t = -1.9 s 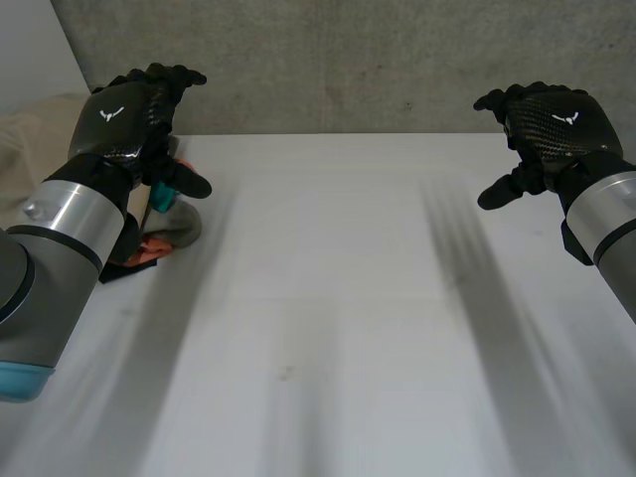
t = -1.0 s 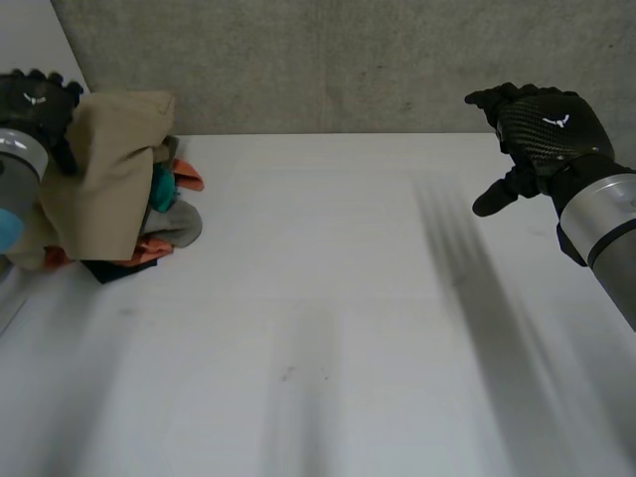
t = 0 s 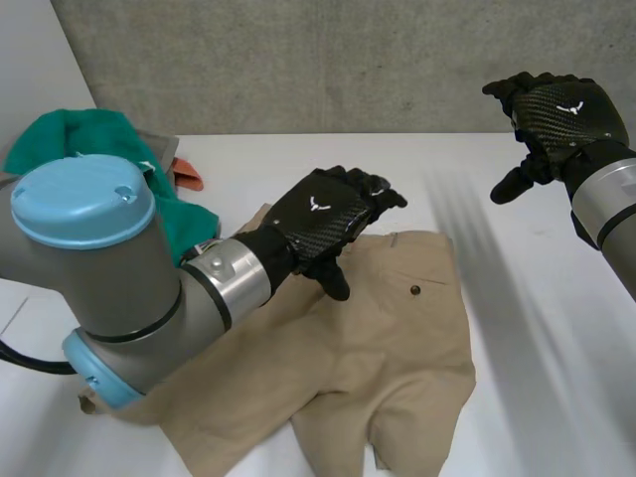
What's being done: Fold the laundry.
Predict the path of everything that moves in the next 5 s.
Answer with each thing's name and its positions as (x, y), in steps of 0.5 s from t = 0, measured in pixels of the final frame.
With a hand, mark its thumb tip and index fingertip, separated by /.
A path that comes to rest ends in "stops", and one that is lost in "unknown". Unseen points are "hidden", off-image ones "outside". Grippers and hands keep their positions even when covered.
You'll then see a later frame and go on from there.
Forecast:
khaki shorts: (308, 343) (308, 343) (308, 343) (354, 355) (373, 354) (376, 353) (401, 210) (419, 142) (422, 189) (407, 224) (390, 259)
left robot hand: (344, 296)/(404, 204) (189, 338)/(199, 236) (172, 405)/(189, 300) (176, 351)/(185, 251) (183, 319)/(192, 239) (195, 310)/(203, 259) outside outside (288, 236)/(302, 152) (285, 255)/(297, 173) (257, 283)/(271, 207)
right robot hand: (494, 199)/(485, 90) (458, 261)/(397, 185) (443, 261)/(408, 232) (546, 362)/(524, 337) (498, 283)/(454, 225) (435, 248)/(400, 204) outside outside (429, 99)/(402, 60) (415, 156)/(384, 115) (436, 200)/(408, 161)

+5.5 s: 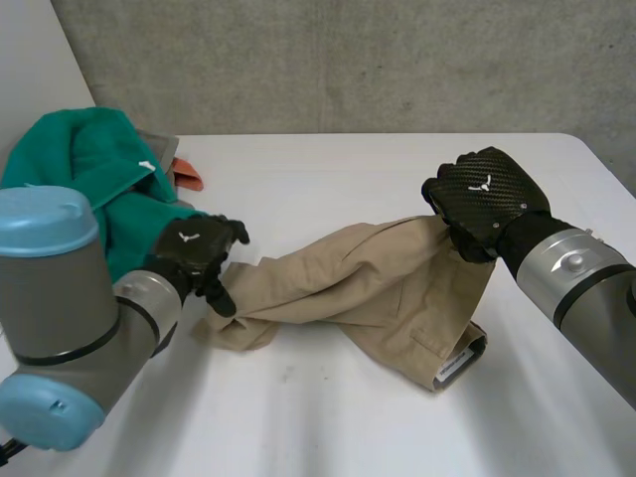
khaki shorts: (373, 293) (377, 219) (381, 144) (357, 99) (368, 214) (385, 295) (382, 119) (359, 206) (366, 317) (377, 288) (373, 266)
left robot hand: (230, 312)/(245, 241) (226, 186)/(238, 140) (222, 60)/(231, 40) (225, 64)/(235, 41) (227, 253)/(250, 206) (248, 320)/(276, 279) (242, 47)/(252, 28) (253, 226)/(272, 192) (239, 399)/(261, 367) (280, 249)/(302, 202) (304, 184)/(323, 116)
right robot hand: (457, 243)/(432, 207) (488, 157)/(470, 125) (519, 70)/(507, 43) (503, 89)/(488, 55) (494, 266)/(467, 233) (504, 328)/(477, 297) (518, 74)/(506, 45) (469, 224)/(451, 190) (502, 381)/(479, 352) (516, 277)/(494, 234) (482, 218)/(468, 153)

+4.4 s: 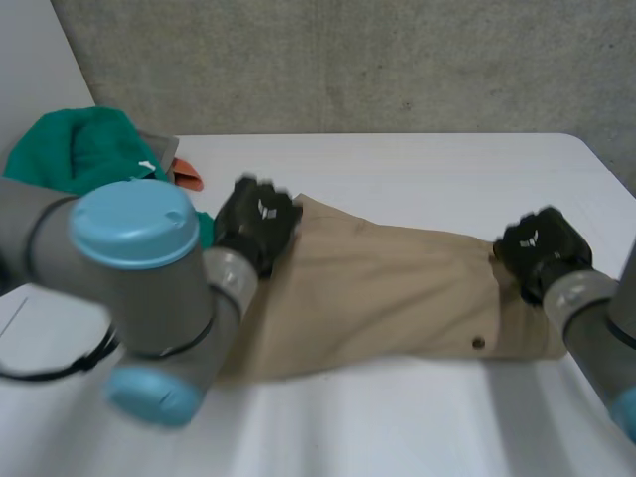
khaki shorts: (378, 293) (373, 266) (377, 265) (381, 264) (378, 274) (373, 288) (373, 288) (367, 285) (425, 233) (498, 199) (550, 200)
left robot hand: (273, 266)/(296, 224) (308, 179)/(327, 114) (287, 205)/(306, 125) (266, 231)/(285, 135) (289, 267)/(312, 177) (327, 298)/(355, 219) (311, 285)/(345, 190) (316, 288)/(351, 190) (325, 280)/(362, 181) (328, 252)/(364, 145) (324, 214)/(357, 98)
right robot hand: (522, 293)/(498, 256) (493, 214)/(480, 146) (440, 233)/(418, 180) (387, 253)/(357, 215) (390, 282)/(358, 232) (430, 304)/(405, 228) (453, 302)/(444, 217) (415, 322)/(410, 268) (468, 243)/(473, 213) (539, 184)/(550, 139) (590, 156)/(601, 80)

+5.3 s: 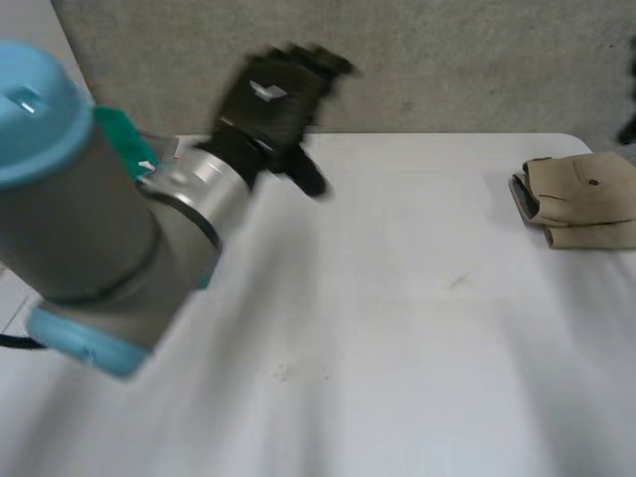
green towel: (107, 207) (111, 208) (227, 249) (306, 285) (312, 300) (333, 247) (358, 178) (383, 108) (352, 253) (335, 297) (333, 302)
left robot hand: (322, 192)/(353, 70) (125, 165)/(137, 103) (272, 235)/(294, 179) (304, 278)/(326, 200) (172, 285)/(188, 194) (163, 231)/(176, 153) (184, 162)/(196, 104) (206, 93)/(217, 55) (211, 294)/(237, 243) (281, 281)/(319, 216) (319, 258)/(343, 214)
right robot hand: (620, 139)/(632, 45) (461, 288)/(416, 201) (493, 288)/(457, 194) (452, 271)/(417, 180) (337, 298)/(280, 224) (360, 241)/(310, 176) (417, 163)/(381, 105) (474, 85)/(453, 34) (459, 256)/(430, 211) (444, 317)/(405, 266) (454, 275)/(413, 213)

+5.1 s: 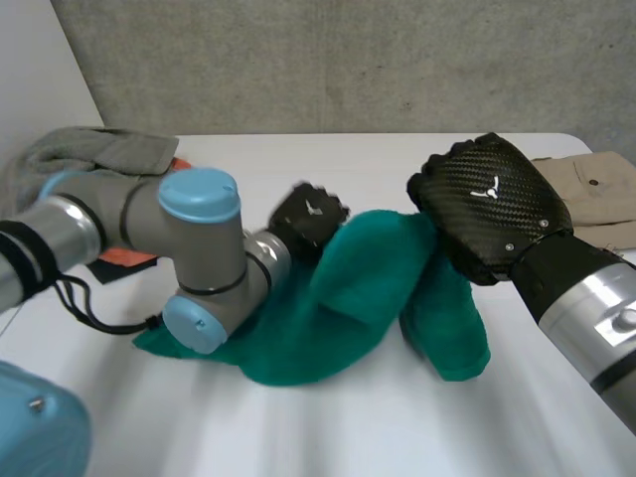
green towel: (333, 303) (322, 309) (313, 313) (313, 311) (330, 288) (343, 282) (343, 300) (345, 295) (352, 283) (355, 271) (358, 258)
left robot hand: (324, 256)/(344, 219) (265, 280)/(293, 216) (212, 297)/(245, 212) (229, 287)/(251, 241) (208, 259)/(229, 220) (204, 252)/(226, 210) (225, 273)/(249, 226) (213, 266)/(240, 214) (188, 245)/(216, 189) (182, 242)/(209, 190) (181, 244)/(207, 199)
right robot hand: (457, 263)/(415, 199) (460, 267)/(413, 203) (448, 275)/(393, 219) (430, 287)/(390, 255) (493, 251)/(455, 217) (522, 246)/(483, 208) (489, 293)/(452, 257) (498, 290)/(460, 251) (530, 232)/(491, 187) (563, 218)/(521, 172) (596, 214)/(552, 169)

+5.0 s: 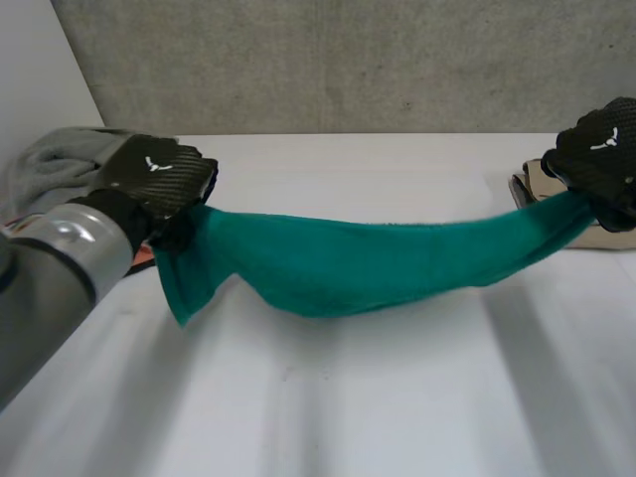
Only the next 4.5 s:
green towel: (358, 258) (363, 164) (352, 221) (343, 266) (343, 266) (350, 220) (361, 142) (373, 65) (368, 141) (364, 218)
left robot hand: (181, 244)/(207, 199) (204, 97)/(218, 60) (189, 225)/(217, 166) (182, 325)/(218, 254) (208, 313)/(231, 266) (210, 246)/(227, 210) (195, 143)/(210, 110) (181, 40)/(194, 10) (184, 139)/(199, 98) (188, 239)/(205, 186)
right robot hand: (596, 214)/(552, 169) (527, 101)/(508, 58) (501, 220)/(474, 176) (481, 314)/(448, 270) (484, 314)/(449, 269) (501, 255)/(471, 211) (529, 156)/(506, 115) (556, 58)/(542, 20) (534, 171)/(519, 126) (512, 284)/(496, 233)

